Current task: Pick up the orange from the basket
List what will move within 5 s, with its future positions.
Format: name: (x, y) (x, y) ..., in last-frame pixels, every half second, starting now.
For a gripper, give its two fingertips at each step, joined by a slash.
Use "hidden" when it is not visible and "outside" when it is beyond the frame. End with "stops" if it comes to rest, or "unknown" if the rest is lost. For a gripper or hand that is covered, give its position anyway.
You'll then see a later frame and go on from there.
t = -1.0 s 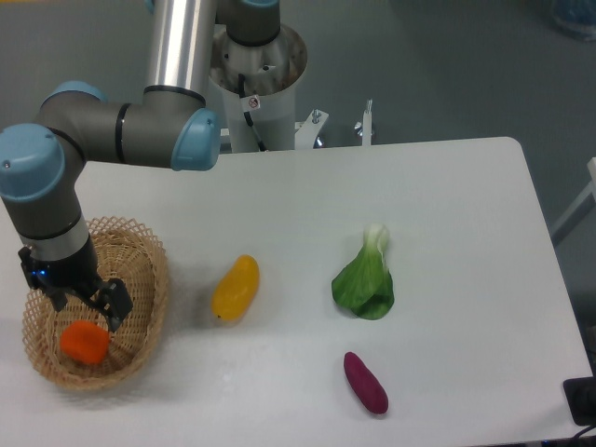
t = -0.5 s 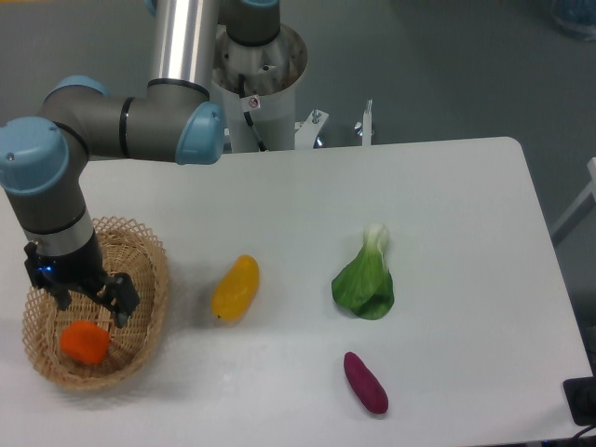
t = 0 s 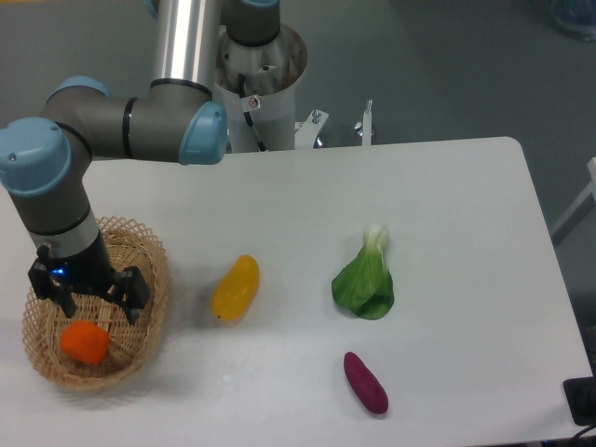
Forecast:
orange: (85, 342) (85, 342) (85, 342) (85, 342) (85, 342) (85, 343) (87, 343) (88, 344) (90, 341) (105, 331) (172, 326)
gripper: (130, 320)/(73, 313) (126, 315)/(67, 329) (106, 324)/(49, 342) (103, 336)/(46, 359) (112, 332)/(59, 359) (114, 333)/(62, 360) (115, 335)/(69, 359) (108, 332)/(72, 351) (102, 331)/(72, 346) (117, 320)/(86, 330) (185, 324)/(151, 327)

